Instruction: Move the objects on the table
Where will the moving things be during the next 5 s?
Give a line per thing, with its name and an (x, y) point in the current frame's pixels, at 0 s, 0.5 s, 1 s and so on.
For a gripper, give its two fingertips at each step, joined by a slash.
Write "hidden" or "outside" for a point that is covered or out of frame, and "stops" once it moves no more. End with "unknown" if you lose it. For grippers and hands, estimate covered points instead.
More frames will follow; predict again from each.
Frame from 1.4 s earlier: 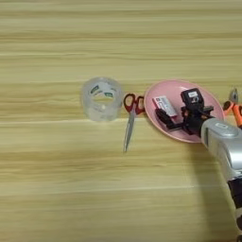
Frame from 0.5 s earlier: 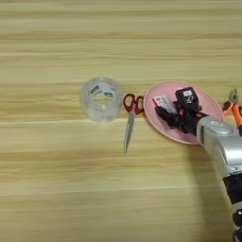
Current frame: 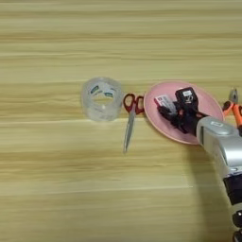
pink plate: (184, 112) (184, 112) (184, 112) (184, 112) (184, 112) (184, 112) (183, 112) (182, 112) (175, 111) (167, 109) (167, 109)
black robot gripper: (158, 107)/(173, 102) outside outside outside outside outside outside (223, 103)/(240, 96) (213, 104)/(240, 96) (206, 102)/(234, 94) (197, 75)/(228, 66)

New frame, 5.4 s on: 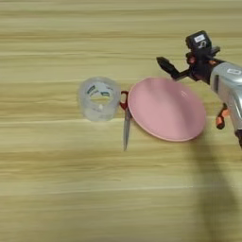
pink plate: (167, 109) (167, 105) (165, 101) (164, 100) stops
roll of clear tape: (99, 99) (98, 98) (92, 98) (88, 98) stops
black robot gripper: (157, 57)/(188, 44) (125, 93)/(150, 77) (113, 97)/(135, 79) (109, 88)/(129, 68) (102, 71)/(122, 49) (89, 60)/(109, 37) (82, 47)/(101, 22) (82, 43)/(101, 18) (84, 49)/(103, 25) (88, 63)/(107, 41) (90, 76)/(108, 55)

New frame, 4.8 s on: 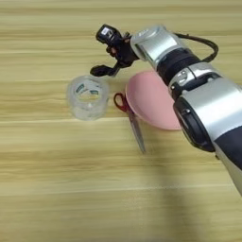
roll of clear tape: (88, 98) (88, 98) (89, 98) (90, 100) (93, 105) (93, 105) (92, 91) (109, 69) (140, 55) (173, 48) (180, 67)
black robot gripper: (90, 72)/(109, 51) (89, 82)/(107, 61) (88, 91)/(105, 71) (88, 97)/(102, 78) (91, 99)/(102, 85) (91, 94)/(98, 86) (91, 80)/(97, 73) (110, 59)/(117, 53) (144, 45)/(151, 40) (179, 39)/(187, 35) (187, 60)/(194, 56)

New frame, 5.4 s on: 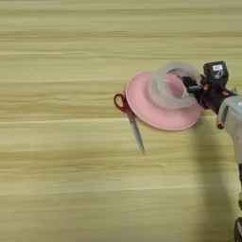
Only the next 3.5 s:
roll of clear tape: (175, 85) (169, 92) (169, 95) (169, 97) (168, 99) stops
black robot gripper: (182, 78)/(189, 74) (175, 86)/(183, 82) (163, 78)/(179, 72) (151, 71)/(175, 63) (138, 64)/(171, 53) (93, 55)/(124, 46) (86, 89)/(115, 80) (80, 99)/(107, 91)

